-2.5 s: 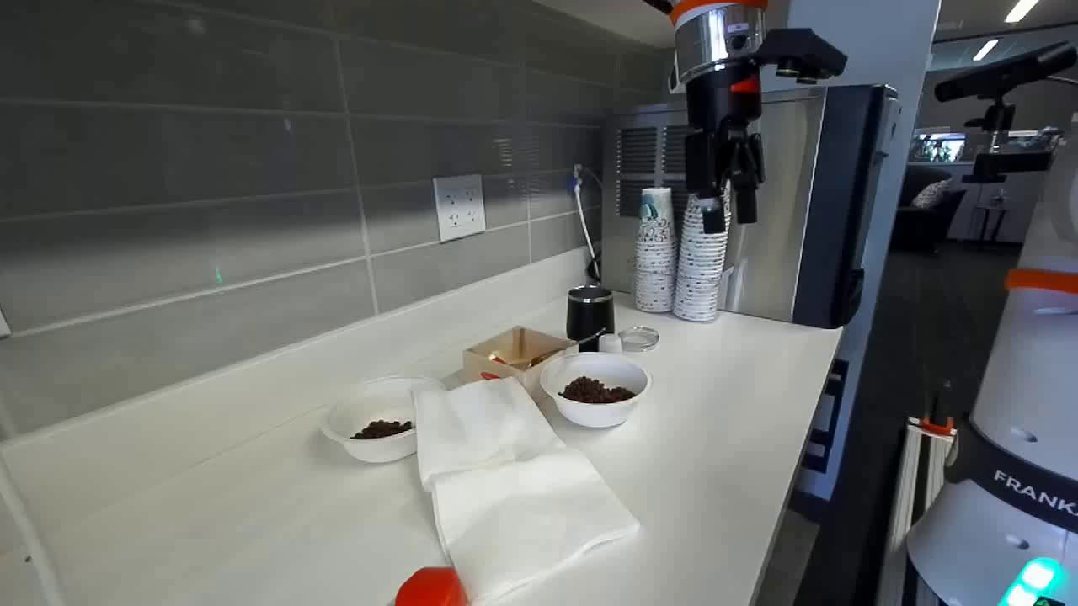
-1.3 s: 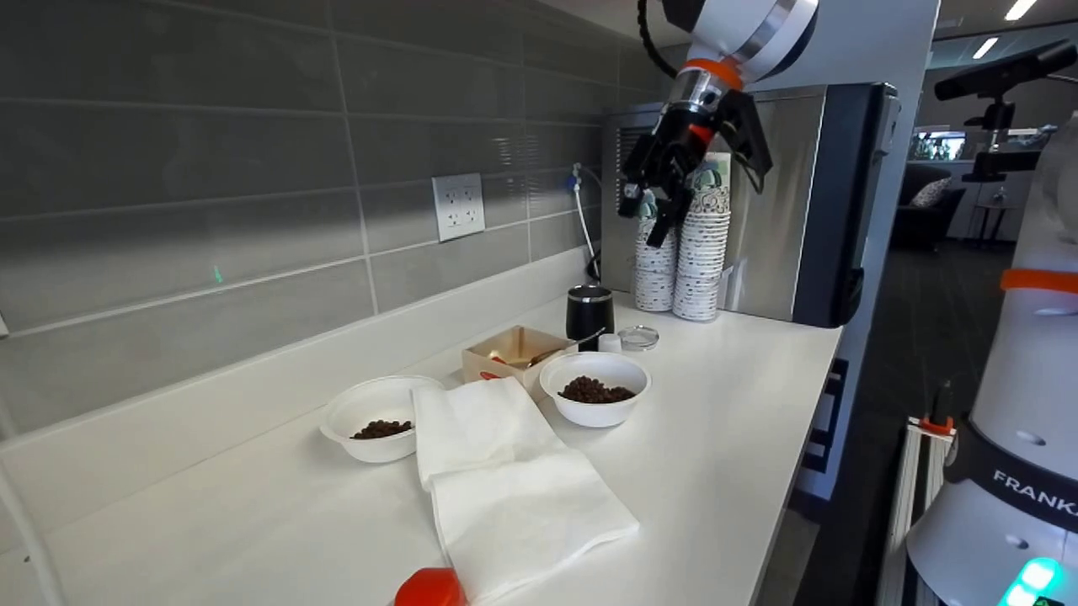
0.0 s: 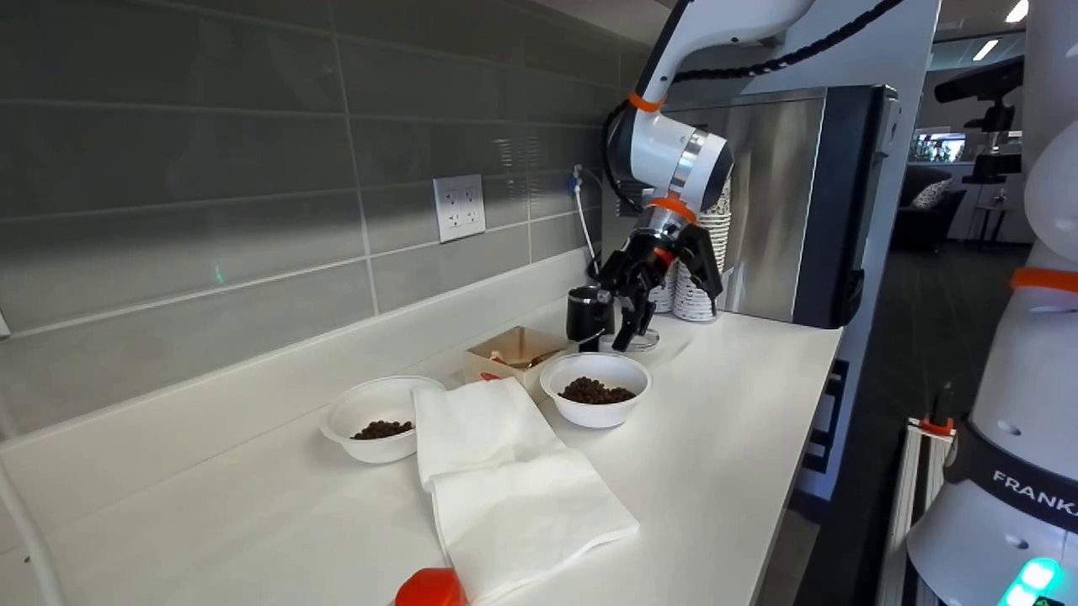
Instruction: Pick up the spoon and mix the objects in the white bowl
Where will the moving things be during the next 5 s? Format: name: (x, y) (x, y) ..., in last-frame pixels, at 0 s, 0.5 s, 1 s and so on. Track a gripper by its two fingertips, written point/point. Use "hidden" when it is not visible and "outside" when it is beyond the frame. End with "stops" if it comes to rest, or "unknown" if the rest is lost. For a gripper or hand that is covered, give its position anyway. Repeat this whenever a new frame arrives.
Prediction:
metal spoon: (552, 352) (552, 352) (552, 352) (550, 351) (542, 345) (554, 329) (574, 314) (633, 318) (656, 333) (656, 345) (649, 357)
gripper: (619, 350)/(599, 321) (607, 349)/(588, 321) (595, 350)/(577, 322) (587, 346)/(580, 335) (589, 339)/(588, 338) (587, 318)/(586, 317) (629, 291)/(628, 290) (695, 280)/(694, 280) (709, 297)/(708, 297) (707, 306)/(705, 307) (699, 318)/(698, 318)

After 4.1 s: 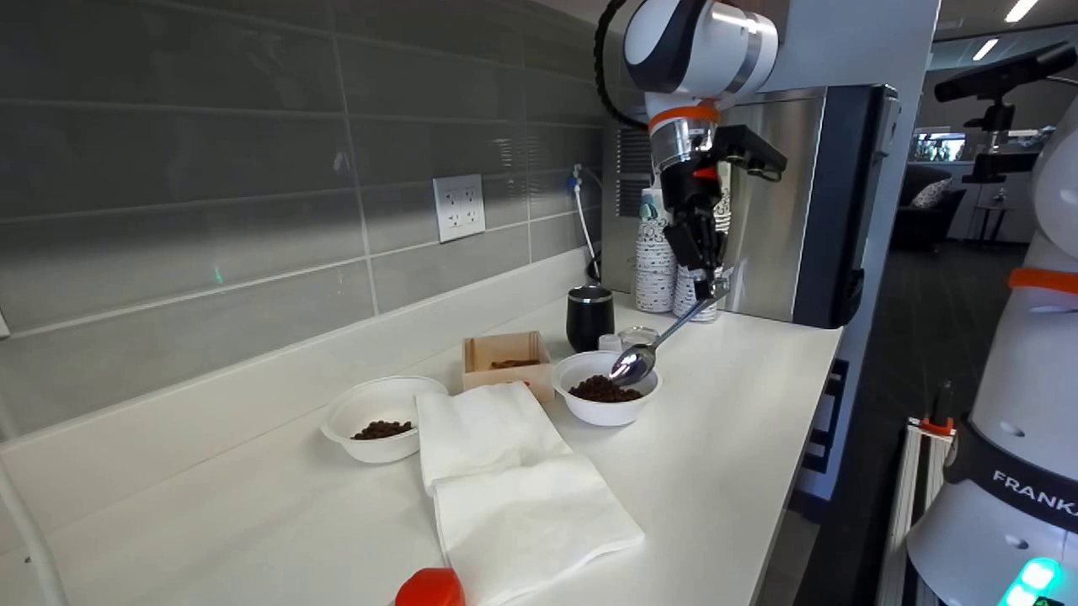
metal spoon: (662, 337) (654, 348) (647, 360) (630, 362) (625, 359) (645, 368) (647, 366) (648, 363) (646, 363) (630, 358) (622, 348)
gripper: (708, 299)/(707, 299) (705, 311)/(704, 311) (695, 318)/(694, 318) (682, 321)/(681, 321) (675, 320)/(674, 320) (693, 321)/(692, 322) (693, 326)/(692, 326) (688, 315)/(688, 316) (694, 310)/(693, 310) (666, 314)/(665, 314) (665, 300)/(665, 301)

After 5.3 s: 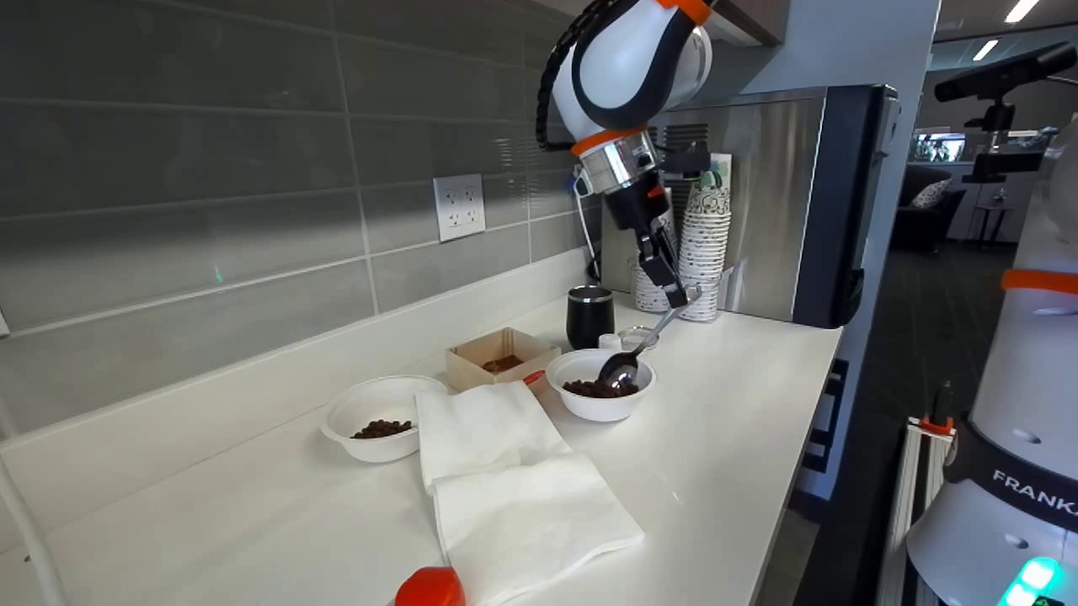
metal spoon: (638, 350) (631, 363) (615, 365) (618, 361) (649, 365) (634, 366) (609, 350) (638, 347) (637, 354) (636, 361) (626, 352)
gripper: (679, 302)/(679, 303) (676, 313)/(676, 314) (664, 318)/(664, 319) (665, 310)/(665, 310) (692, 304)/(692, 305) (679, 307)/(680, 308) (655, 299)/(655, 300) (681, 296)/(681, 297) (695, 309)/(695, 309) (681, 314)/(681, 315) (676, 304)/(676, 305)

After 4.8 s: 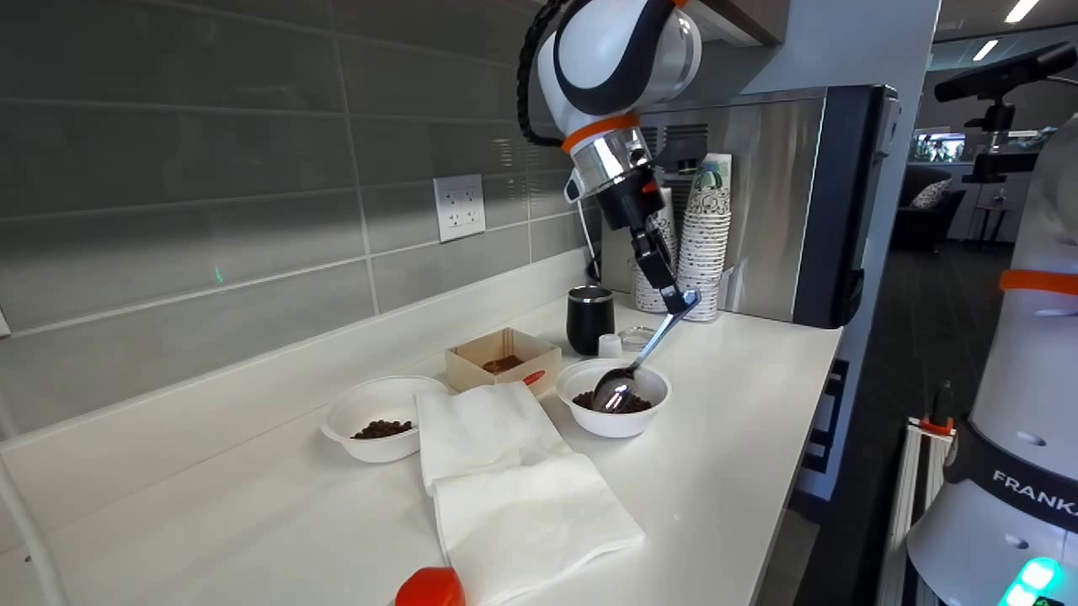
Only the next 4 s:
metal spoon: (635, 365) (611, 331) (555, 283) (535, 299) (529, 322) (523, 344) (519, 357) stops
gripper: (678, 309)/(678, 309) (660, 282)/(660, 283) (600, 251)/(600, 252) (577, 282)/(576, 283) (569, 313)/(568, 314) (555, 334)/(554, 334) (562, 335)/(552, 340) (564, 317)/(541, 328) (594, 302)/(571, 316)

